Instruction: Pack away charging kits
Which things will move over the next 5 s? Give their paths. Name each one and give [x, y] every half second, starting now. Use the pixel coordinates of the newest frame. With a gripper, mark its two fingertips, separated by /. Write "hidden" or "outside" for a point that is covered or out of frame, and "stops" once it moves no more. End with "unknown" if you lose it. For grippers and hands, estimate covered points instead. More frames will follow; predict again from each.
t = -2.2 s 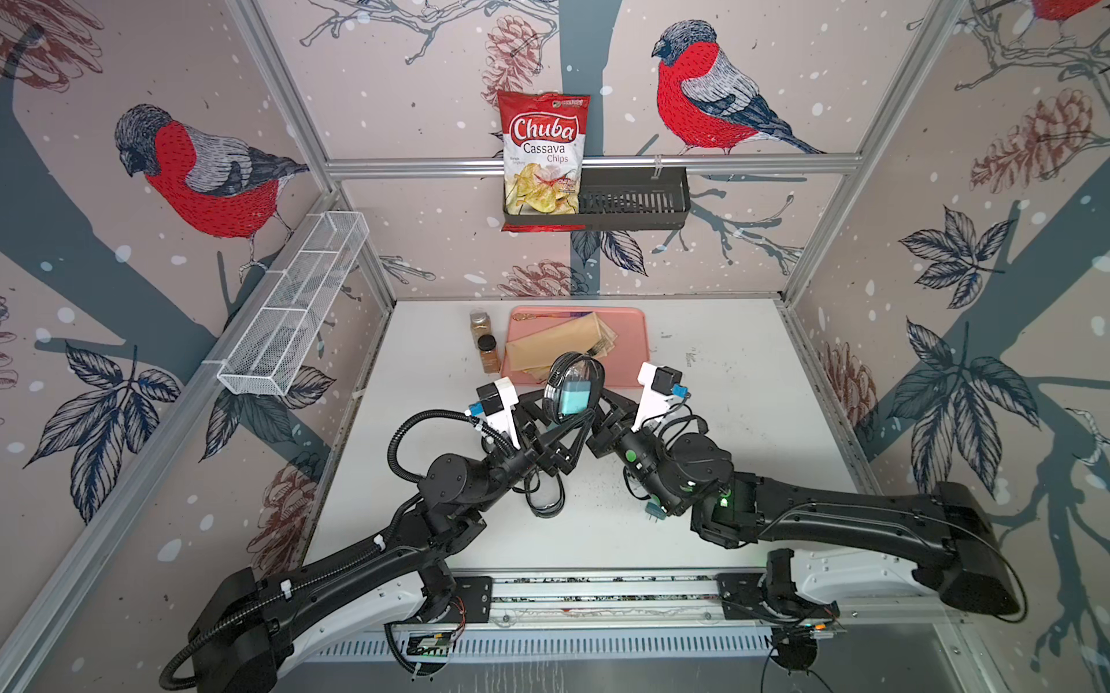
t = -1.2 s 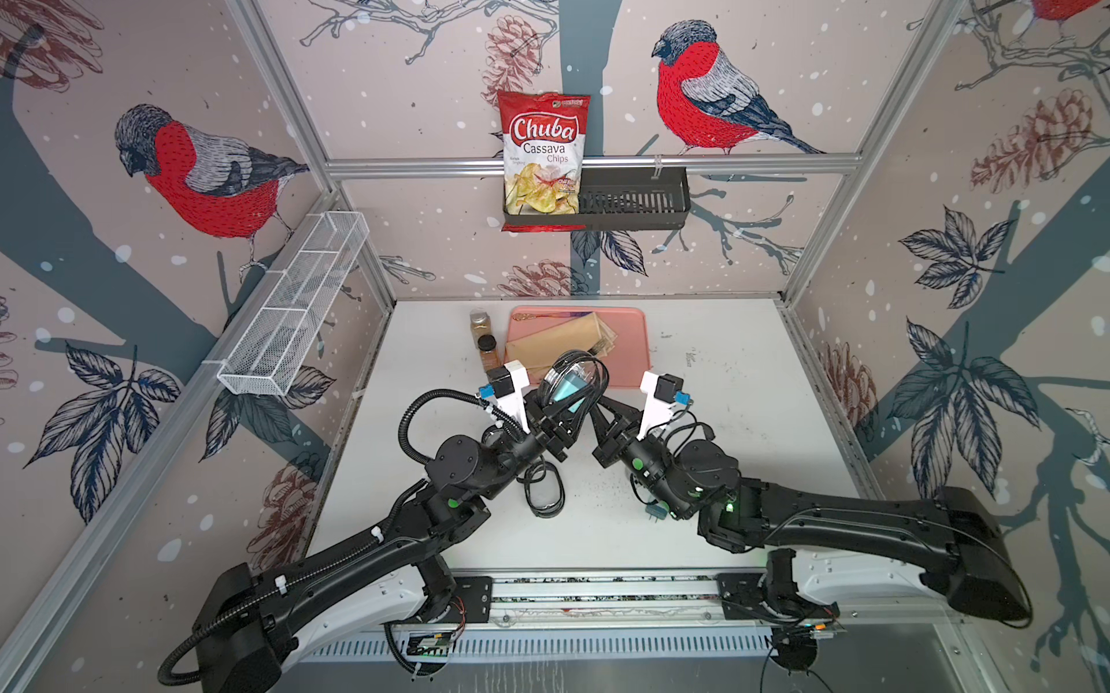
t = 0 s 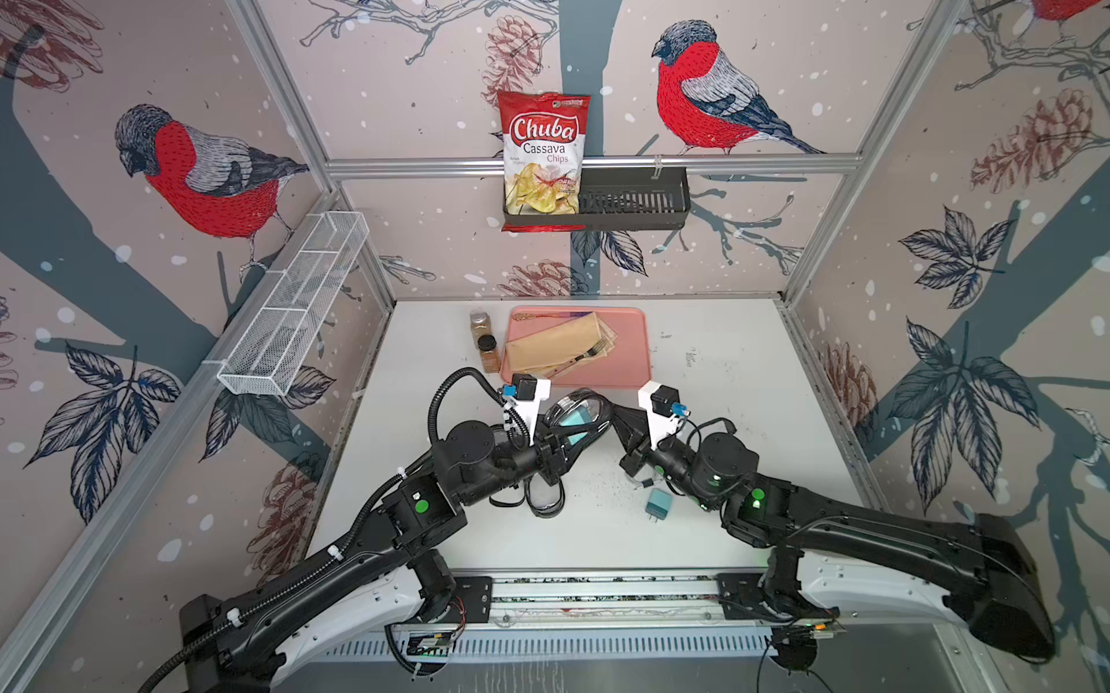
clear pouch with black rim: [579, 418] [585, 427] [591, 422] [598, 413] [601, 407] [581, 415] [563, 415] [557, 410] [563, 409] [571, 414] [580, 422]
robot's left gripper: [585, 420]/[596, 428] [590, 435]/[600, 443] [593, 435]/[604, 444] [573, 430]/[599, 450] [550, 421]/[577, 458] [557, 410]/[581, 450] [561, 399]/[580, 420] [562, 400]/[570, 409] [571, 399]/[582, 407] [577, 407]/[588, 415] [590, 417]/[601, 425]
robot's right gripper: [606, 404]/[607, 403] [610, 408]/[611, 407] [608, 404]/[608, 403] [614, 399]/[614, 399] [623, 393]/[623, 393] [599, 400]/[600, 399] [583, 409]/[584, 408] [580, 414]/[581, 414] [588, 404]/[588, 404] [598, 407]/[598, 407] [611, 413]/[612, 412]

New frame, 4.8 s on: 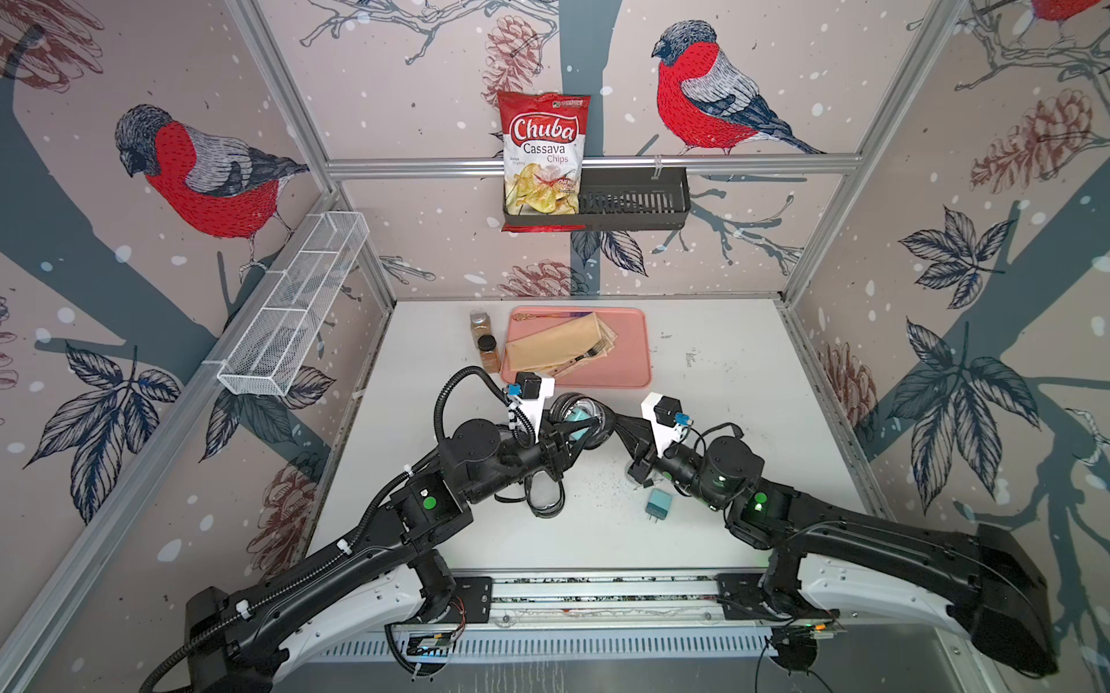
clear pouch with black rim: [579, 421] [581, 423] [578, 421] [582, 424] [578, 418] [578, 419] [579, 419] [558, 444] [472, 412] [462, 416] [453, 420]
robot's left gripper: [586, 414]/[598, 423] [589, 419]/[601, 427] [585, 420]/[597, 429] [588, 422]/[600, 430] [586, 419]/[599, 427] [588, 422]/[601, 430] [591, 420]/[604, 428] [560, 438]/[573, 444] [474, 408]/[485, 401] [449, 411]/[457, 401] [449, 417]/[456, 406]
robot's right gripper: [609, 414]/[610, 413] [608, 408]/[609, 407] [598, 407]/[599, 406] [605, 407]/[606, 406] [595, 398]/[595, 397] [595, 400]/[596, 399] [596, 397]/[596, 395] [610, 377]/[625, 358] [660, 366]/[696, 351] [725, 380]/[762, 394] [737, 387]/[772, 406]

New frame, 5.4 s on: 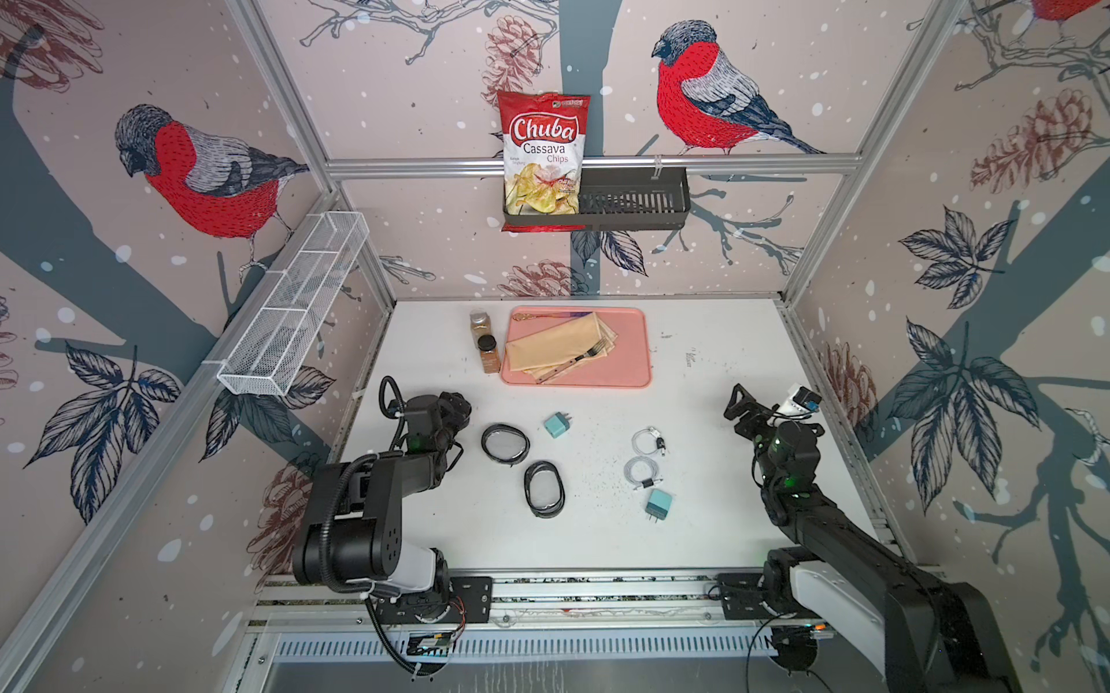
robot's left gripper: [444, 426]/[459, 395] [421, 457]/[438, 417] [428, 444]/[453, 411] [482, 447]/[518, 429] [534, 479]/[563, 474] [539, 481]/[564, 478] [549, 479]/[560, 478] [556, 471]/[559, 471] [564, 459]/[566, 459] stops
robot's right gripper: [737, 387]/[773, 405] [735, 385]/[770, 403] [740, 382]/[775, 402] [760, 385]/[789, 415] [745, 380]/[779, 405] [741, 382]/[777, 404] [739, 382]/[775, 405] [707, 381]/[742, 396] [653, 422]/[675, 423] [656, 441]/[673, 442] [655, 433]/[659, 433]

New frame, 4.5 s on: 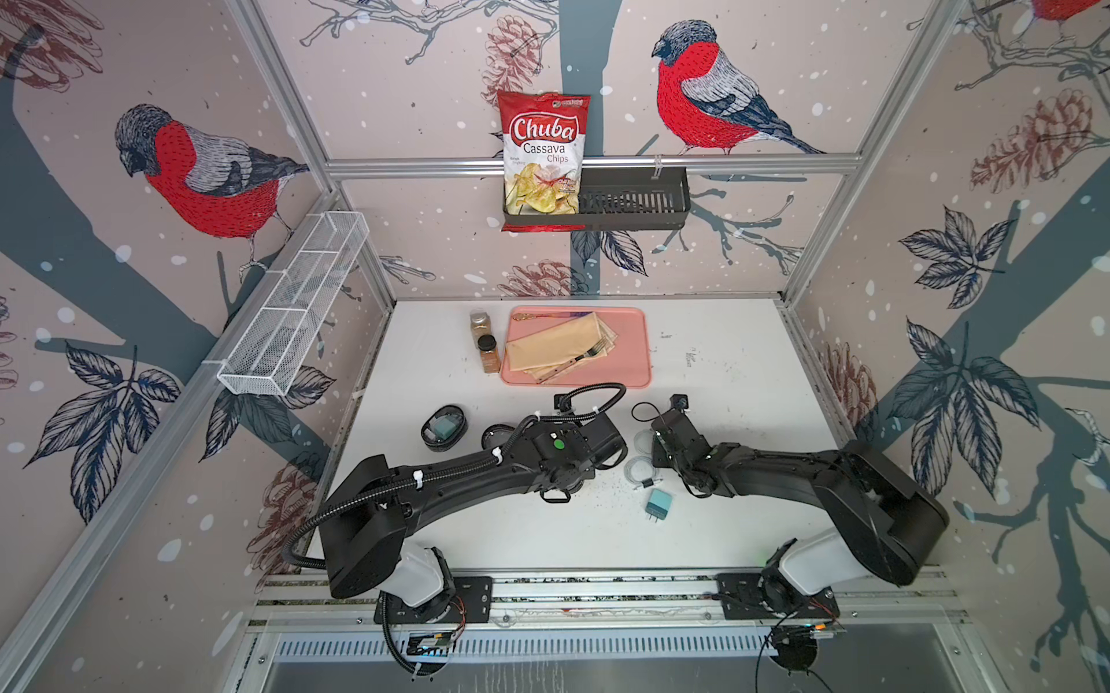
coiled white cable: [649, 442] [647, 440] [637, 442] [626, 445] hidden hidden hidden hidden [590, 457] stops
robot's left gripper: [565, 456]/[568, 456] [559, 456]/[562, 456] [566, 448]/[568, 448] [571, 439]/[573, 439] [578, 436]/[580, 436] [591, 443]/[594, 442] [595, 447]/[598, 447] [593, 448]/[595, 448] [585, 445]/[587, 445] [581, 444]/[583, 444] [574, 444]/[576, 443]
robot's right gripper: [656, 441]/[673, 442] [655, 433]/[659, 433] [652, 435]/[657, 435] [622, 441]/[626, 441] [601, 445]/[606, 445] [597, 446]/[602, 446] [598, 449]/[602, 449] [591, 450]/[604, 449] [595, 444]/[612, 444] [602, 448]/[626, 448] [624, 473]/[656, 474]

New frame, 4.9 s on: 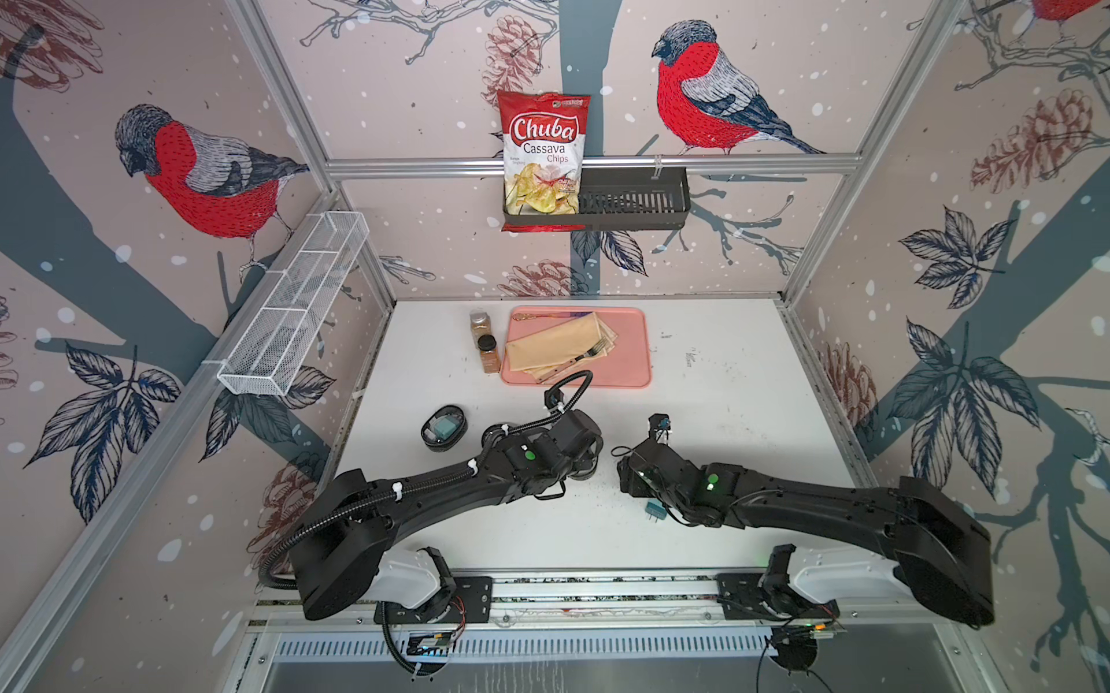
teal charger block: [659, 504] hidden hidden hidden hidden hidden hidden hidden hidden hidden [600, 473]
robot's left gripper: [575, 443]/[577, 443] [571, 443]/[574, 443] [571, 443]/[573, 443] [574, 446]/[576, 446] [575, 447]/[577, 447] [583, 449]/[585, 449] [592, 450]/[594, 450] [595, 456]/[597, 456] [594, 465]/[596, 465] stops
robot's right gripper: [619, 466]/[650, 467] [639, 491]/[672, 494] [618, 497]/[648, 496] [615, 507]/[643, 504] [625, 507]/[643, 506] [615, 474]/[632, 474] [605, 457]/[621, 457] [599, 459]/[615, 460] [592, 463]/[607, 463] [585, 465]/[606, 467] [598, 459]/[615, 461]

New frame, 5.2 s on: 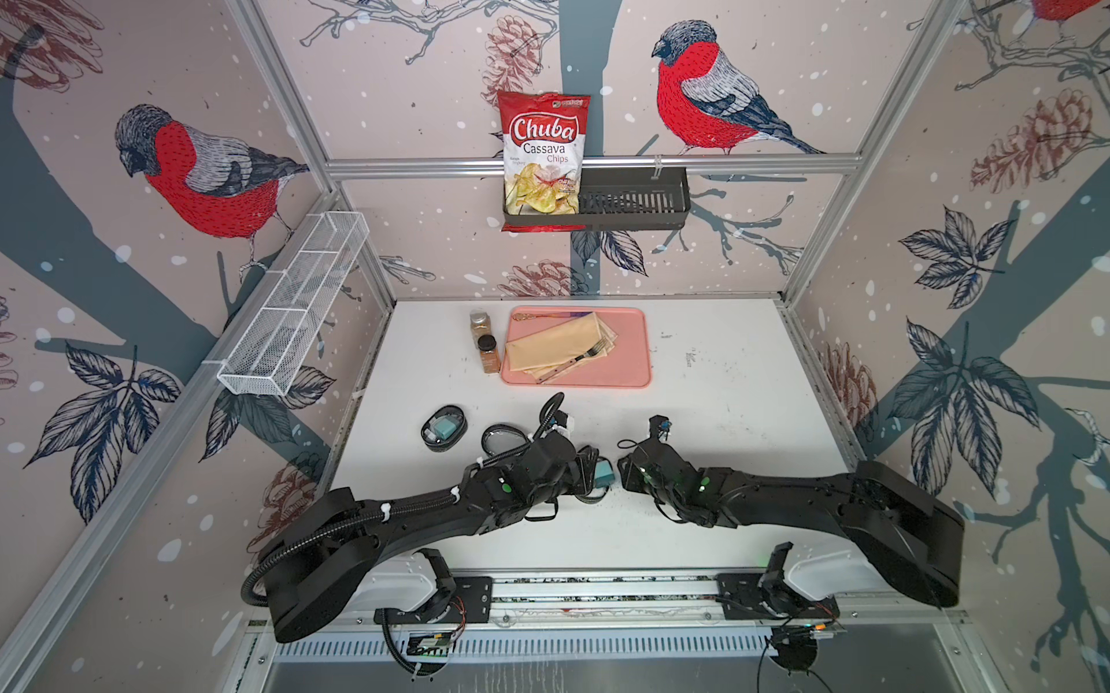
robot's left gripper: [591, 465]/[593, 465] [591, 465]/[593, 465] [590, 464]/[594, 464] [536, 450]/[573, 445] [519, 457]/[558, 449] [530, 457]/[567, 449] [536, 460]/[572, 453] [550, 463]/[584, 457] [566, 466]/[599, 460] [579, 470]/[607, 465] [589, 470]/[609, 466]
robot's right gripper: [618, 463]/[631, 466] [601, 470]/[612, 471] [605, 471]/[615, 471] [615, 461]/[636, 464] [603, 463]/[615, 464] stops

